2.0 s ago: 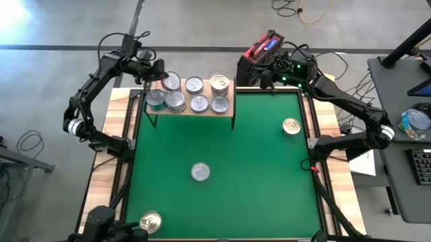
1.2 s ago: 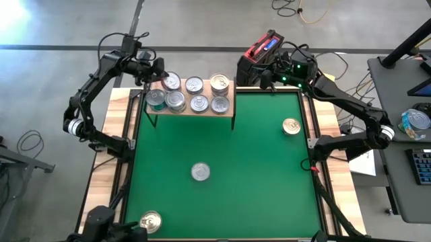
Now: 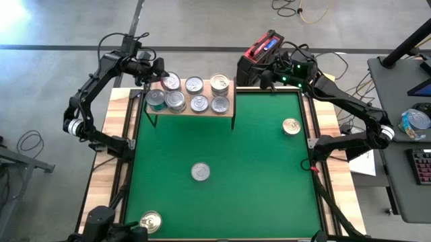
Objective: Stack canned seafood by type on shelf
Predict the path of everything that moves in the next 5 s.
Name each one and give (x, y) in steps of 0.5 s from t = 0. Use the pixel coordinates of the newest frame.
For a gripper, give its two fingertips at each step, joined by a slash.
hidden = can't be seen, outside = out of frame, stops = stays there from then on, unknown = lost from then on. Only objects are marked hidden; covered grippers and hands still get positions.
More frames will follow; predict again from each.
robot's left gripper: (163, 80)/(169, 76) (162, 80)/(169, 76) (162, 80)/(169, 76) (162, 80)/(169, 76) (162, 79)/(169, 76) (161, 79)/(168, 76) (163, 79)/(170, 76) (163, 76)/(170, 73) (168, 59)/(175, 61) (173, 70)/(179, 75) (185, 79)/(190, 85)
robot's right gripper: (251, 69)/(255, 66) (251, 69)/(255, 66) (251, 69)/(255, 66) (251, 69)/(255, 66) (251, 69)/(255, 66) (251, 69)/(255, 66) (251, 69)/(255, 66) (251, 69)/(255, 66) (251, 69)/(255, 66) (250, 71)/(253, 69) (260, 93)/(260, 93)

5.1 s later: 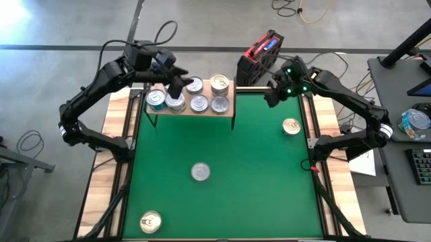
robot's left gripper: (188, 73)/(193, 81) (190, 77)/(193, 87) (192, 104)/(193, 116) (183, 115)/(185, 127) (184, 123)/(187, 135) (191, 153)/(191, 161) (190, 176)/(190, 176) (192, 176)/(192, 176) (194, 174)/(194, 174) (191, 167)/(191, 167) (190, 166)/(190, 166)
robot's right gripper: (263, 98)/(263, 98) (269, 115)/(269, 115) (260, 143)/(260, 142) (250, 146)/(250, 146) (247, 140)/(247, 140) (244, 157)/(244, 157) (229, 167)/(229, 167) (216, 167)/(216, 167) (211, 160)/(211, 160) (208, 164)/(208, 164) (214, 171)/(214, 171)

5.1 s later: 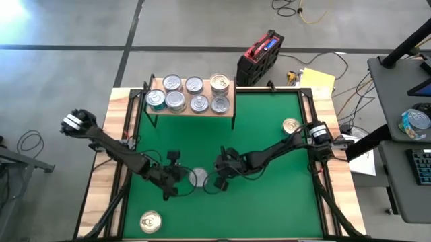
robot's left gripper: (188, 172)/(188, 172) (189, 182)/(189, 182) (191, 181)/(191, 181) (192, 174)/(192, 174) (192, 184)/(192, 184) (191, 183)/(191, 183) (193, 175)/(193, 175) (191, 175)/(191, 175) (196, 183)/(196, 183) stops
robot's right gripper: (215, 170)/(215, 169) (213, 163)/(214, 163) (209, 168)/(209, 168) (212, 169)/(212, 169) (211, 170)/(211, 170) (210, 173)/(210, 172) (211, 182)/(211, 181) (217, 179)/(217, 179) (214, 172)/(214, 172) (217, 169)/(217, 168) (215, 171)/(216, 169)

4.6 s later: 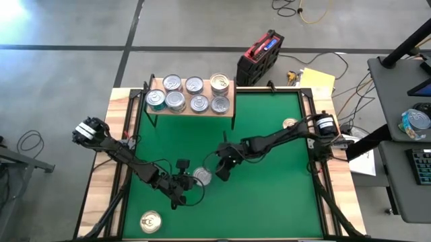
silver can with blue label: (202, 176) (202, 176) (201, 180) (202, 190) (202, 200) (203, 200) (206, 198) (203, 187) (199, 179) stops
robot's left gripper: (196, 181)/(196, 181) (196, 181)/(196, 181) (194, 183)/(194, 183) (194, 183)/(194, 183) (192, 183)/(192, 183) (199, 201)/(199, 201) (203, 203)/(203, 203) (198, 188)/(198, 188) (195, 182)/(195, 182) stops
robot's right gripper: (216, 169)/(217, 168) (214, 171)/(216, 168) (209, 172)/(214, 165) (214, 176)/(217, 165) (218, 180)/(222, 170) (222, 186)/(224, 179) (223, 190)/(225, 183) (221, 184)/(223, 177) (214, 177)/(218, 168) (210, 177)/(215, 169) (206, 178)/(211, 170)

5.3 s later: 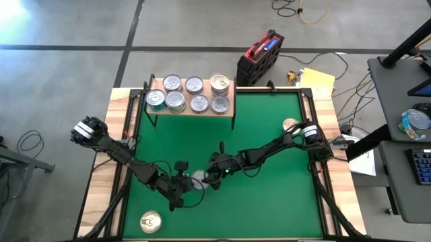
silver can with blue label: (200, 179) (195, 176) (197, 172) (201, 172) (207, 169) (216, 157) (216, 152) (217, 153) (217, 152) (216, 150) (214, 151)
robot's left gripper: (193, 185)/(193, 185) (191, 187)/(191, 187) (191, 186)/(191, 186) (191, 185)/(191, 185) (193, 182)/(193, 182) (199, 172)/(199, 172) (197, 160)/(197, 160) (189, 137)/(189, 137) (198, 149)/(196, 157) (205, 151)/(203, 157) (210, 151)/(208, 154)
robot's right gripper: (202, 182)/(206, 173) (201, 183)/(205, 174) (201, 177)/(202, 163) (201, 178)/(200, 168) (205, 174)/(205, 169) (215, 159)/(216, 155) (214, 156)/(215, 152) (216, 153)/(216, 151) (215, 151)/(215, 149) (214, 150)/(213, 150) (212, 153)/(211, 152)

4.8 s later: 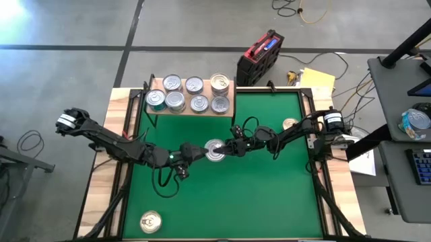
silver can with blue label: (215, 150) (213, 152) (211, 150) (206, 150) (200, 143) (193, 145) (193, 154) (196, 155) (199, 155) (204, 141) (202, 116)
robot's left gripper: (208, 151)/(206, 154) (210, 150)/(209, 152) (209, 148)/(208, 150) (205, 147)/(204, 150) (197, 142)/(198, 146) (189, 142)/(190, 148) (191, 150)/(192, 156) (196, 152)/(197, 158) (197, 150)/(198, 157) (189, 130)/(195, 141) (181, 129)/(187, 139)
robot's right gripper: (214, 151)/(213, 151) (210, 153)/(209, 153) (210, 152)/(208, 152) (212, 156)/(208, 154) (213, 159)/(209, 155) (217, 164)/(213, 153) (213, 163)/(212, 148) (204, 165)/(203, 150) (202, 161)/(202, 155) (205, 148)/(205, 142) (204, 120)/(204, 114)

